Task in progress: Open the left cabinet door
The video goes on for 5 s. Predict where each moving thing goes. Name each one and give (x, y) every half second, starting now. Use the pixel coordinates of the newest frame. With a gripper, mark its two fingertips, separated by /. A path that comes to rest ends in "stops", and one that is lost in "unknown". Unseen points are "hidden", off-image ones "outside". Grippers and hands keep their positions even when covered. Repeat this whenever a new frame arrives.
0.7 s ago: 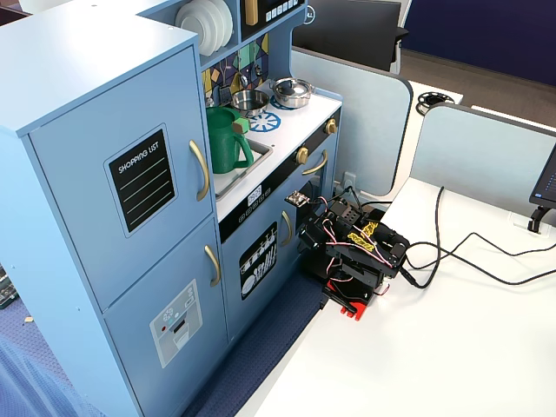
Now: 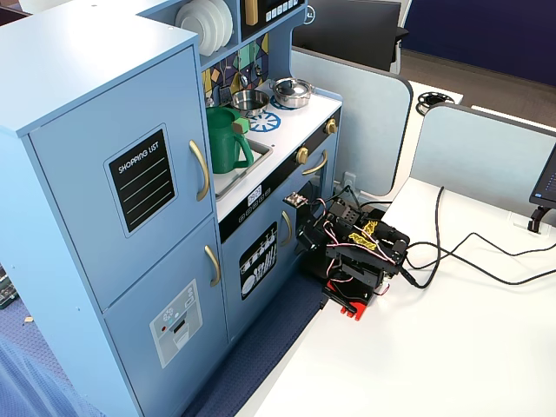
blue cabinet door with shopping list: (133, 175) (133, 175) (133, 175) (133, 175) (133, 175) (142, 178) (149, 182) (151, 184) (152, 184) (157, 190) (164, 200)
black robot gripper: (295, 249)/(297, 253) (266, 218)/(267, 222) (242, 195)/(241, 202) (224, 184)/(222, 198) (207, 174)/(204, 193) (205, 187)/(207, 210) (225, 188)/(227, 212) (230, 185)/(231, 208) (222, 182)/(222, 205) (225, 194)/(226, 216) (238, 207)/(240, 227)

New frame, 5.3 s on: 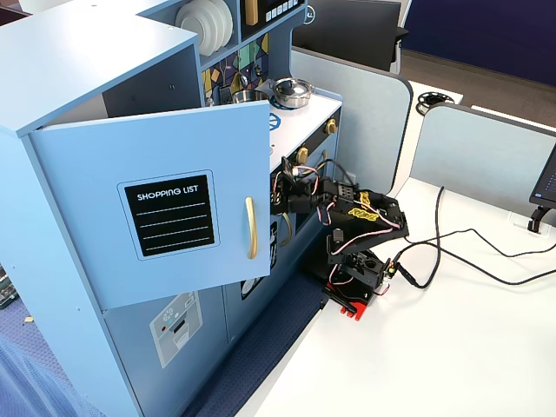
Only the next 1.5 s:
black robot gripper: (241, 199)/(242, 213) (261, 216)/(262, 226) (282, 234)/(283, 240) (298, 248)/(300, 251)

